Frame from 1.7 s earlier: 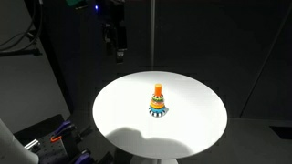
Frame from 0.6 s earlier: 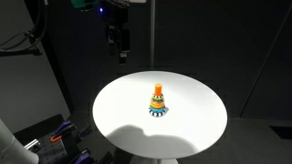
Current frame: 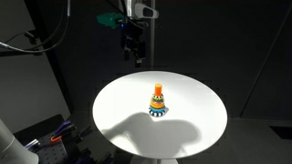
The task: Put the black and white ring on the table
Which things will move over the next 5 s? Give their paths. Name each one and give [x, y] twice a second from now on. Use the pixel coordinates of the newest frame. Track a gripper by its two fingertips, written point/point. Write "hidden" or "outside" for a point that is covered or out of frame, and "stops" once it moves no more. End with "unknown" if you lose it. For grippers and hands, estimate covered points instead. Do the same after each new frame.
gripper: [136, 69]/[127, 61] [149, 73]/[138, 66] [153, 73]/[142, 67] [153, 74]/[143, 68] [158, 76]/[148, 70] [159, 84]/[150, 78] [159, 90]/[150, 84] [160, 94]/[151, 87] [162, 96]/[152, 90] [162, 98]/[153, 91] [163, 99]/[153, 93]

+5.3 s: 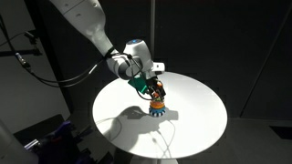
small black and white ring: [158, 96] [158, 95] [158, 95] [158, 95] [158, 92] [157, 86] [154, 80] [146, 83] [141, 92] [139, 114] [138, 116]
gripper: [163, 99]/[153, 93] [162, 98]/[154, 93] [162, 98]/[154, 93] [162, 97]/[155, 93] [162, 96]/[156, 91] [164, 89]/[157, 84] [159, 83]/[152, 78] [150, 86]/[143, 81] [144, 96]/[138, 91] [145, 101]/[136, 94] [142, 104]/[132, 97]

